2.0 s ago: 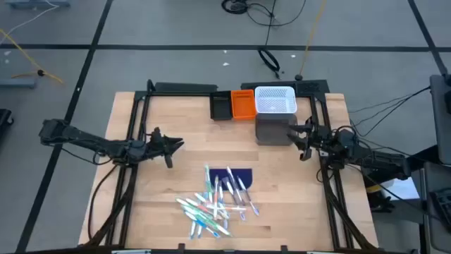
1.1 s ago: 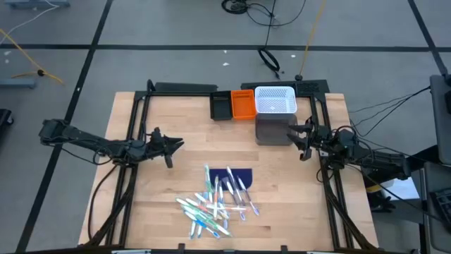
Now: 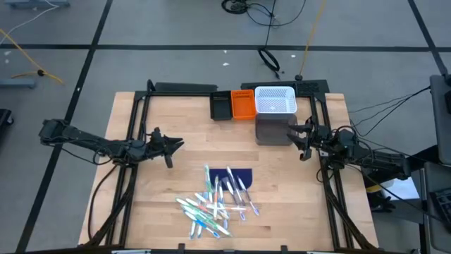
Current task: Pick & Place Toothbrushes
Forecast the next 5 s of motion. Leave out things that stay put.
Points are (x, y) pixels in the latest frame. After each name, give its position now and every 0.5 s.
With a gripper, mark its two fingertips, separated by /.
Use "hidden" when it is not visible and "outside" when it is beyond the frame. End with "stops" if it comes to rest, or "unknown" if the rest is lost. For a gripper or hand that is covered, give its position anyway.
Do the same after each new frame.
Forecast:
purple wrapped toothbrush: (248, 195) (248, 195) (248, 195) (248, 195) (248, 195) (248, 195) (248, 196) (247, 196) (250, 193) (249, 172) (240, 154)
robot's left gripper: (183, 140)/(185, 143) (183, 140)/(184, 143) (183, 138)/(184, 141) (183, 136)/(184, 139) (182, 135)/(183, 137) (182, 135)/(183, 137) (182, 134)/(183, 137) (182, 134)/(183, 137) (182, 134)/(183, 137) (183, 136)/(183, 139) (200, 140)/(201, 143)
robot's right gripper: (284, 136)/(286, 130) (287, 134)/(288, 128) (294, 127)/(295, 121) (276, 145)/(275, 140) (261, 177)/(261, 171) (255, 193)/(256, 187) (251, 202)/(251, 196) (249, 201)/(250, 198) (253, 197)/(253, 197) (250, 177)/(250, 177) (239, 157)/(239, 157)

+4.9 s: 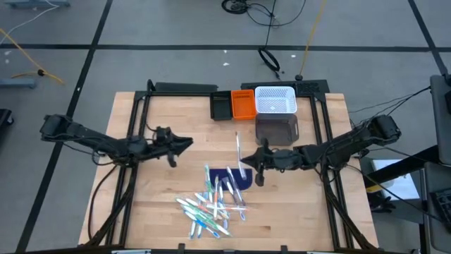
purple wrapped toothbrush: (240, 155) (238, 148) (241, 143) (242, 142) (242, 141) (242, 133) (252, 105) (266, 91) (272, 86) (273, 92) (275, 99)
robot's left gripper: (194, 140)/(194, 142) (228, 144)/(228, 148) (236, 138)/(238, 147) (241, 136)/(243, 144) (244, 134)/(245, 135) (244, 125)/(244, 125) (255, 100)/(255, 100) (271, 87)/(271, 88) (276, 85)/(276, 85) (272, 88)/(273, 89) (269, 87)/(272, 92)
robot's right gripper: (241, 160)/(241, 160) (238, 154)/(238, 154) (243, 149)/(243, 149) (242, 149)/(242, 149) (242, 150)/(242, 150) (243, 150)/(244, 146) (246, 160)/(248, 152) (249, 172)/(249, 163) stops

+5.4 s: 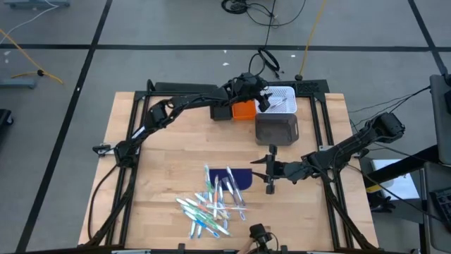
purple wrapped toothbrush: (235, 186) (235, 186) (235, 186) (236, 183) (237, 180) (237, 176) (238, 163) (247, 157) (250, 155) stops
robot's left gripper: (266, 86)/(272, 94) (236, 109)/(239, 119) (228, 144)/(228, 155) (228, 161)/(225, 171) (229, 165)/(225, 174) (225, 168)/(225, 168) (220, 156)/(220, 156) (221, 149)/(221, 149) (231, 149)/(231, 149) (234, 145)/(234, 145) (233, 145)/(233, 145)
robot's right gripper: (250, 171)/(251, 164) (250, 172)/(251, 164) (251, 172)/(251, 164) (251, 172)/(252, 164) (251, 172)/(252, 164) (251, 172)/(252, 164) (251, 172)/(252, 164) (247, 165)/(248, 157) (245, 156)/(247, 147) (246, 150)/(247, 149) (247, 149)/(247, 149)

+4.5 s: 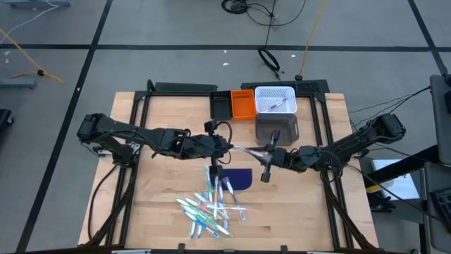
purple wrapped toothbrush: (250, 153) (249, 153) (252, 148) (263, 123) (274, 97) (274, 100) (275, 103) stops
robot's left gripper: (234, 145)/(234, 145) (233, 145)/(233, 145) (230, 136)/(232, 143) (228, 143)/(230, 151) stops
robot's right gripper: (246, 150)/(247, 149) (247, 149)/(247, 149) (251, 143)/(251, 143) (263, 115)/(263, 115) (277, 93)/(277, 93) (282, 93)/(282, 93) (284, 93)/(284, 93) (282, 94)/(284, 92) (273, 99)/(277, 95) (255, 136)/(256, 131) (258, 184)/(257, 178)

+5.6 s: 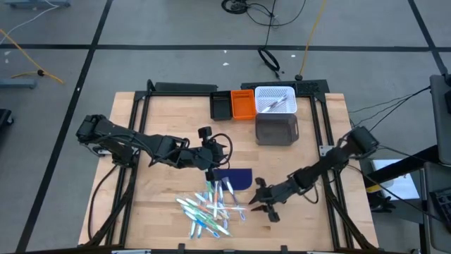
pink wrapped toothbrush: (226, 207) (226, 208) (228, 198) (232, 181) (234, 168) (233, 167) (233, 167) (233, 161) (230, 138) (240, 103) (243, 93)
robot's left gripper: (227, 147)/(228, 154) (225, 147)/(227, 154) (225, 147)/(227, 154) (227, 147)/(228, 154) (227, 160)/(227, 167) (227, 162)/(226, 169) (226, 162)/(226, 163) (226, 159)/(226, 159) (226, 133)/(226, 133) (235, 112)/(235, 112) (241, 105)/(241, 105)
robot's right gripper: (251, 212)/(249, 206) (246, 216)/(245, 210) (247, 212)/(247, 212) (250, 192)/(250, 192) (251, 174)/(251, 174) (249, 173)/(249, 173) (249, 172)/(249, 172) (248, 171)/(248, 169) (249, 173)/(250, 166) (253, 182)/(252, 176) (253, 181)/(252, 175)

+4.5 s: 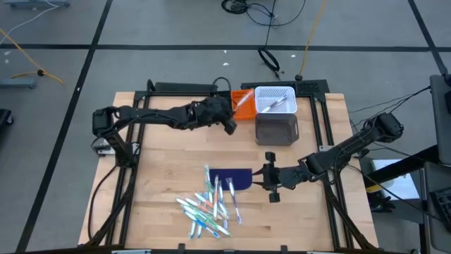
pink wrapped toothbrush: (240, 103) (243, 93) (245, 87) (244, 86) (245, 88) (247, 98) stops
robot's left gripper: (235, 112)/(235, 112) (241, 105)/(241, 105) (244, 99)/(244, 99) (243, 98)/(243, 98) (242, 98)/(244, 98) (243, 97)/(246, 98) (249, 106)/(253, 108) (248, 115)/(251, 116) (247, 114)/(250, 115) (238, 131)/(240, 132) (214, 167)/(214, 169)

